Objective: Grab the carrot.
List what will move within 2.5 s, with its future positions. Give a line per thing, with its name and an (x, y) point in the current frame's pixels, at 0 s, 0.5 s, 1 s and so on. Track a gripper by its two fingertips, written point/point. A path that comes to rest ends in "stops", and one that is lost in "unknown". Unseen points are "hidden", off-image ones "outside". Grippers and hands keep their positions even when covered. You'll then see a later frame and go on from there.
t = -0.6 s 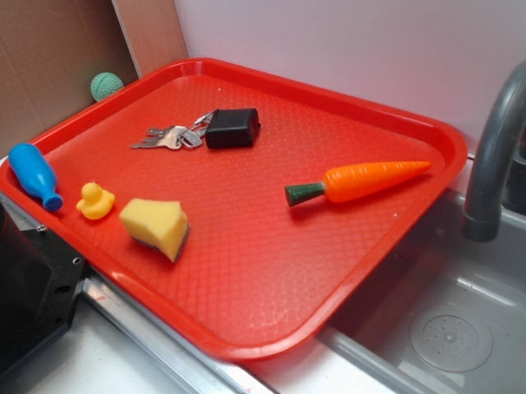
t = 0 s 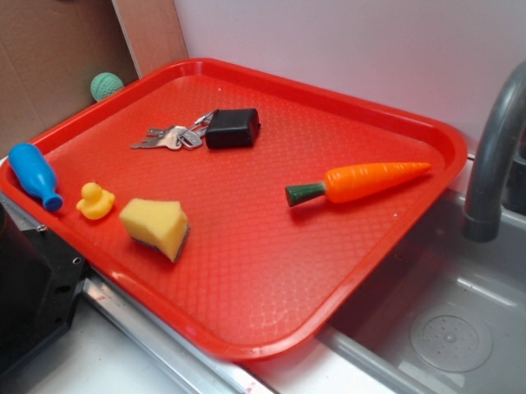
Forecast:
orange toy carrot: (358, 181) (358, 181) (358, 181) (373, 178) (353, 165) (227, 75)
robot's right gripper: (54, 1)/(96, 21) (281, 116)/(308, 156) (323, 169)/(344, 213) (377, 186)/(398, 234) (342, 169)/(363, 199) (183, 90)/(208, 109)

